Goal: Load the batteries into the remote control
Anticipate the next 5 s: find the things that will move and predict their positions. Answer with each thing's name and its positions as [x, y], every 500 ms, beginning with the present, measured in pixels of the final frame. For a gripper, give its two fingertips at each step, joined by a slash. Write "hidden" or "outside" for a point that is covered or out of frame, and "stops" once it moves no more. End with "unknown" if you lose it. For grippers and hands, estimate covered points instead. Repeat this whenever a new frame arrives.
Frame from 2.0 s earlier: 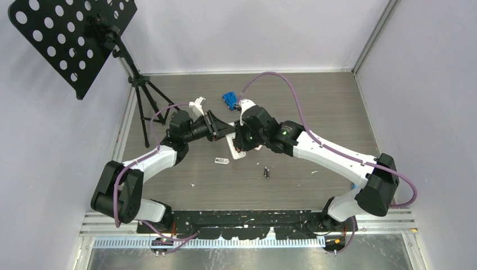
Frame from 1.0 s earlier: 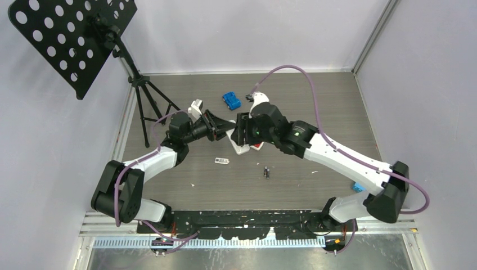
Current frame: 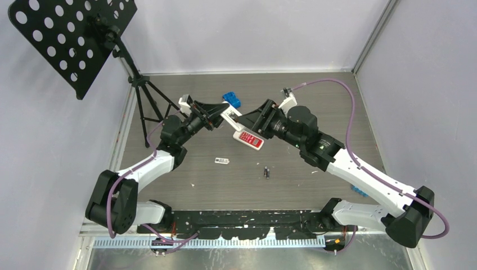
white remote control: [233, 117] [233, 117] [233, 117] [235, 118] [235, 118] [237, 121] [233, 126] [222, 134] [200, 144] [196, 145] [201, 144]
robot's left gripper: [230, 107]/[229, 104] [231, 107]/[230, 104] [231, 107]/[230, 104] [232, 107]/[231, 104] [233, 107]/[231, 104] [233, 108]/[232, 105] [234, 116]/[234, 114] [219, 124]/[221, 122] [195, 134]/[197, 132] [191, 135]/[193, 133] [197, 134]/[199, 132]
robot's right gripper: [238, 118]/[246, 123] [236, 118]/[244, 123] [238, 118]/[245, 124] [239, 115]/[245, 121] [237, 117]/[241, 121] [235, 118]/[238, 121] [235, 127]/[245, 130] [241, 133]/[253, 135] [227, 164]/[237, 154] [225, 166]/[229, 157] [231, 156]/[234, 151]

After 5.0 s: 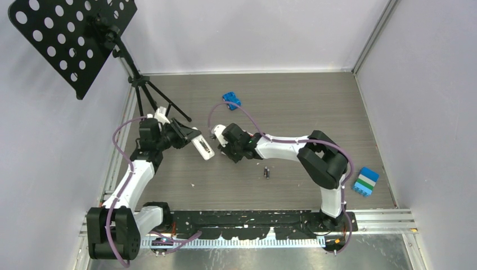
white remote control: [201, 144] [211, 139] [221, 134] [221, 134] [221, 135] [221, 135] [222, 137] [224, 140] stops
narrow white battery cover: [225, 154] [227, 146] [229, 139] [227, 137] [226, 138] [225, 139] hidden [227, 145] stops
robot's left gripper: [197, 134]/[199, 132] [213, 126]/[214, 125] [219, 123]/[221, 122] [220, 123]/[221, 122] [220, 124]/[221, 123] [220, 125]/[222, 124] [220, 126]/[222, 124] [222, 130]/[223, 128] stops
robot's right gripper: [231, 156]/[234, 151] [238, 136]/[243, 133] [231, 143]/[236, 140] [231, 144]/[236, 142] [228, 144]/[233, 141] [227, 144]/[232, 141] [225, 145]/[232, 141] [223, 147]/[235, 141] [232, 139]/[247, 135] [231, 142]/[242, 141] [227, 139]/[234, 138]

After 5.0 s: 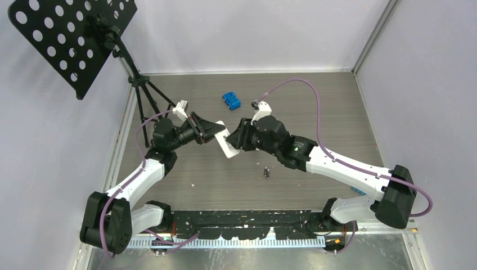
white remote control: [227, 139] [227, 141] [226, 143] [235, 138] [284, 125] [304, 127] [310, 128] stops
red and white remote control: [248, 139] hidden [248, 139] [248, 139] [248, 139] [248, 139] [248, 139] [248, 139] [248, 138] [239, 133] [220, 119]
robot's left gripper: [224, 128]/[225, 126] [227, 129]/[227, 127] [228, 131]/[228, 130] [226, 128]/[227, 127] [207, 133]/[220, 129] [205, 141]/[219, 136] [203, 140]/[218, 135] [200, 140]/[215, 134] [199, 140]/[215, 134] [200, 140]/[215, 134] [210, 132]/[221, 124]
robot's right gripper: [228, 139]/[235, 138] [225, 144]/[238, 141] [221, 148]/[226, 146] [226, 142]/[230, 141] [286, 124]/[292, 125] [314, 130]/[319, 129] [295, 125]/[312, 125] [252, 137]/[268, 130] [247, 144]/[259, 133] [239, 142]/[248, 138] [219, 115]/[219, 118]

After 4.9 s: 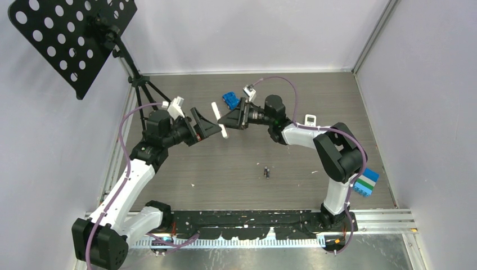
red and white remote control: [220, 120] [223, 114] [220, 110] [219, 110] [224, 120] [224, 121] [224, 122] [226, 116] [229, 105] [229, 118] [228, 136]
square white battery cover: hidden hidden hidden hidden hidden hidden [230, 109] [234, 103] [240, 93] [242, 110] [244, 133]
robot's left gripper: [208, 134]/[220, 127] [215, 122]/[222, 113] [223, 123]/[226, 115] [225, 121]/[226, 117] [225, 131]/[229, 130] [218, 133]/[225, 136] [214, 132]/[226, 138] [221, 118]/[229, 114] [228, 108]/[228, 106] [228, 120]/[229, 120] [226, 138]/[226, 138]
robot's right gripper: [219, 121]/[221, 124] [223, 115]/[220, 119] [219, 111]/[217, 116] [217, 111]/[217, 115] [222, 108]/[231, 112] [222, 115]/[234, 117] [224, 116]/[227, 117] [239, 100]/[241, 101] [239, 95]/[239, 97] [233, 113]/[242, 114] [236, 135]/[239, 131]

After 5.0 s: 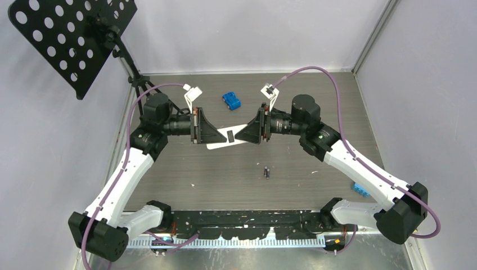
square white battery cover: [244, 133] [243, 134] [244, 131] [244, 127] [255, 129] [270, 152] [270, 152] [270, 152] [270, 152] [270, 152] hidden
small black battery: [268, 172] [268, 172] [268, 172] [268, 172] [268, 172] [268, 172] [268, 172] [268, 172] [268, 173] [268, 169] [268, 159]
robot's left gripper: [226, 137]/[227, 138] [222, 139]/[222, 140] [221, 135]/[221, 136] [222, 135]/[222, 135] [218, 141]/[219, 141] stops
robot's right gripper: [236, 135]/[239, 130] [238, 135]/[239, 133] [242, 125]/[244, 124] [242, 123]/[243, 123] [257, 125]/[258, 126] [271, 147]/[278, 150] [271, 158]/[279, 159] [267, 166]/[272, 167] [267, 168]/[271, 169] stops

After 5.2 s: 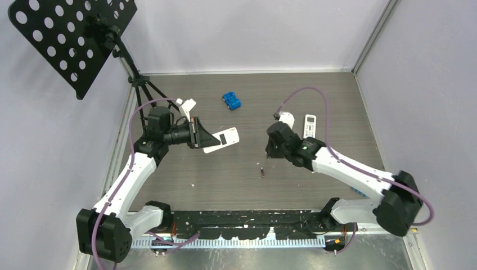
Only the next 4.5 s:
red and white remote control: [221, 140] [226, 139] [228, 136] [228, 134] [229, 133] [229, 131] [228, 129] [228, 126] stops
small black battery: [268, 154] [250, 129] [241, 131] [241, 129] [242, 128] [241, 126] [241, 123] [241, 120] [238, 117] [238, 117]
robot's left gripper: [219, 141]/[220, 141] [224, 140]/[225, 140] [227, 137]/[227, 137] [227, 136]/[228, 135] [228, 134]/[228, 134] [228, 133]/[228, 133] [228, 132]/[228, 132] [227, 129]/[227, 129] [226, 125]/[226, 125] [226, 125]/[226, 125]
robot's right gripper: [268, 149]/[270, 149] [247, 118]/[249, 117] [238, 124]/[240, 123] [238, 123]/[239, 122] [240, 120]/[242, 119] [239, 122]/[242, 121] [236, 122]/[247, 117] [244, 112]/[256, 116] [236, 109]/[244, 119] [234, 105]/[239, 112]

